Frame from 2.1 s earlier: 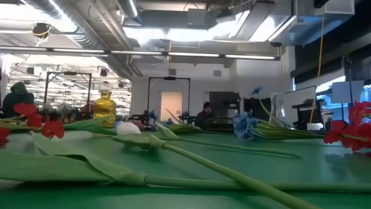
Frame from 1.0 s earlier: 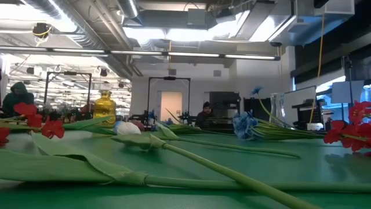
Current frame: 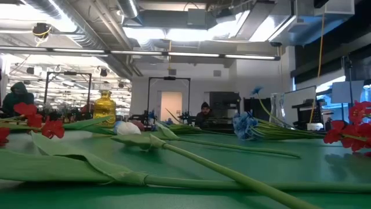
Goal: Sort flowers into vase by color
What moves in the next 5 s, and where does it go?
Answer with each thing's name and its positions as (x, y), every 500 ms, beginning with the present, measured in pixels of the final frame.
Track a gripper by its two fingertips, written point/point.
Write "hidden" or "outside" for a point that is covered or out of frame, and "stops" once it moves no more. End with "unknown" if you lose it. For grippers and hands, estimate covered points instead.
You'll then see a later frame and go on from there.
robot's right gripper: outside outside outside outside outside outside outside (288, 67)/(288, 68) (287, 80)/(287, 80) (299, 90)/(300, 90) (315, 113)/(315, 115)

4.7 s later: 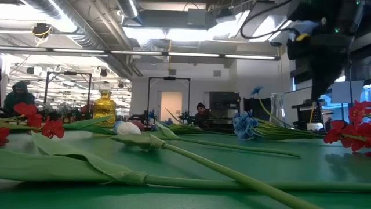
blue flower bunch: (271, 127) (271, 127) (271, 128) (268, 129) (263, 79) (257, 29) (259, 21) (257, 38) (264, 55) (267, 79) (268, 81)
robot's right gripper: (314, 105)/(314, 105) (307, 118)/(309, 118) (300, 141)/(304, 138) (298, 149)/(300, 147) (277, 122)/(278, 123) (261, 45)/(262, 46) (262, 32)/(262, 32) (261, 55)/(261, 55) (268, 70)/(268, 70) (265, 75)/(273, 78) (262, 77)/(274, 84)

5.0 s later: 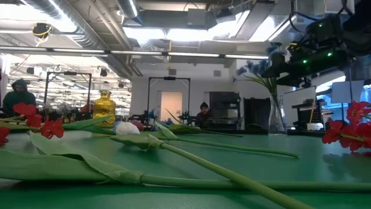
robot's right gripper: (262, 77)/(274, 84) (274, 73)/(285, 83) (272, 44)/(274, 62) (263, 38)/(267, 52) (272, 49)/(284, 56) (279, 36)/(285, 48) (226, 36)/(228, 47) (198, 93)/(208, 93) (196, 121)/(207, 120) (199, 135)/(210, 133) (200, 136)/(201, 136)

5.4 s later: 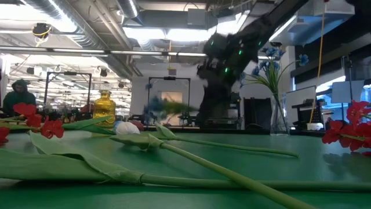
blue flower bunch: (272, 79) (272, 79) (272, 79) (272, 79) (272, 79) (271, 81) (270, 82) (266, 83) (263, 83) (263, 81) (265, 81)
blue flower bunch: (176, 107) (197, 9) (250, 7) (267, 17) (277, 29) (272, 39) (268, 50) (264, 61) (261, 73) (262, 72) (264, 71)
robot's right gripper: (198, 111)/(198, 111) (216, 30)/(216, 30) (260, 20)/(260, 21) (277, 41)/(278, 41) (282, 49)/(282, 49) (277, 59)/(277, 60) (272, 65)/(272, 65) (270, 77)/(270, 77) (264, 85)/(267, 86) (262, 89)/(268, 91) (265, 92)/(269, 94)

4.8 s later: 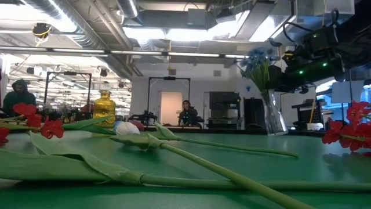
blue flower bunch: (263, 81) (268, 80) (274, 79) stops
blue flower bunch: (262, 72) (268, 70) (274, 69) (274, 68) stops
clear glass vase: (274, 113) (277, 114) (278, 114) (279, 114) (279, 114) (281, 114) stops
robot's left gripper: outside outside outside outside outside outside outside outside outside outside (200, 9)/(200, 9)
robot's right gripper: (262, 91)/(268, 93) (268, 94)/(271, 95) (272, 94)/(276, 95) (271, 93)/(280, 96) (273, 87)/(282, 89) (277, 87)/(286, 89) stops

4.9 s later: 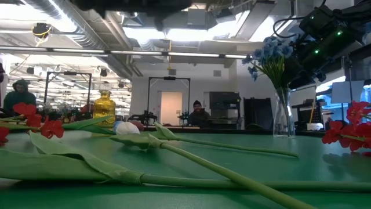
blue flower bunch: (277, 77) (277, 77) (276, 77) (275, 76) (275, 76) (269, 70) (266, 73) (263, 75) (269, 73) (275, 71) (279, 60)
blue flower bunch: (277, 66) (277, 66) (277, 66) (277, 65) (277, 65) (270, 59) (266, 63) (263, 66) (270, 63) (275, 61) (280, 49)
clear glass vase: (283, 114) (283, 114) (283, 114) (282, 114) (282, 114) (277, 114) (275, 113) (273, 113) (274, 113) (277, 113) (282, 113)
robot's left gripper: (193, 4)/(193, 4) (225, 28)/(225, 28) (249, 42)/(249, 42) (237, 59)/(238, 58) (237, 62)/(243, 57) (236, 70)/(242, 65) (236, 74)/(241, 69) stops
robot's right gripper: (277, 88)/(287, 91) (277, 87)/(287, 92) (276, 87)/(287, 92) (275, 87)/(285, 92) (275, 86)/(285, 92) (269, 78)/(278, 86) (264, 84)/(273, 91) (260, 88)/(268, 96) (267, 87)/(275, 94) (274, 84)/(281, 91) (276, 71)/(284, 79)

